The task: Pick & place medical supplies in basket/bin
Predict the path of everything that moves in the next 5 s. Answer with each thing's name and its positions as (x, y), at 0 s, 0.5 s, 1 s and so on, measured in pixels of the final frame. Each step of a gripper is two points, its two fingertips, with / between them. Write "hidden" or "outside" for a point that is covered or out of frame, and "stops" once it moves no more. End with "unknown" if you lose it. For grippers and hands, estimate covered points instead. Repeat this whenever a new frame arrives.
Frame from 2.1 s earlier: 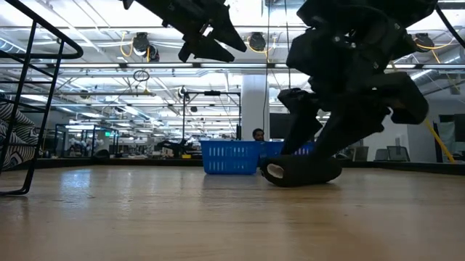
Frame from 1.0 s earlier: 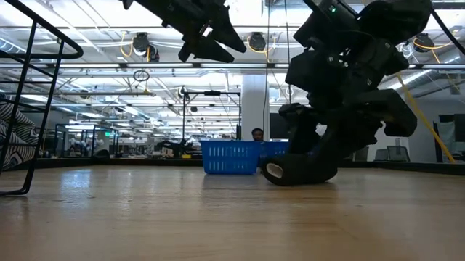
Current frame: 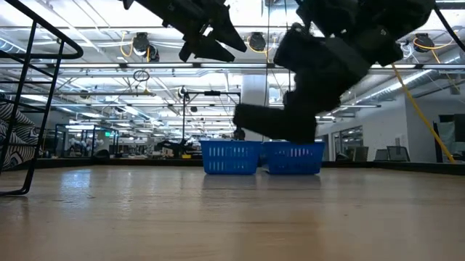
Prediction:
black rolled wrist brace: (275, 123) (292, 122) (296, 129) (290, 142) (290, 146) stops
robot's left gripper: (235, 59)/(246, 49) (236, 58)/(247, 47) (239, 53)/(249, 42) (239, 52)/(250, 41) (239, 52)/(250, 41) (239, 52)/(250, 40) outside (148, 34)/(148, 18) (118, 48)/(114, 33) (119, 70)/(115, 58) (119, 75)/(114, 65)
robot's right gripper: (264, 143)/(261, 146) (261, 122)/(270, 129) (278, 119)/(288, 129) (274, 121)/(290, 135) (265, 89)/(277, 105) outside/(332, 10) outside outside/(384, 10) (399, 3)/(369, 23) (368, 43)/(352, 58) (367, 53)/(350, 67)

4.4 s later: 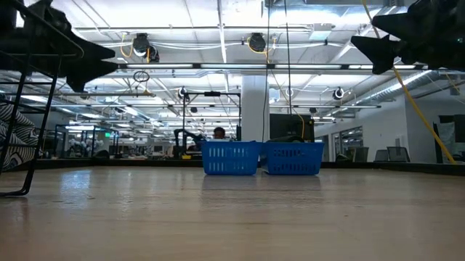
robot's left gripper: (119, 64)/(114, 52) (119, 75)/(114, 64) stops
robot's right gripper: (368, 43)/(352, 58) (366, 53)/(350, 66) stops

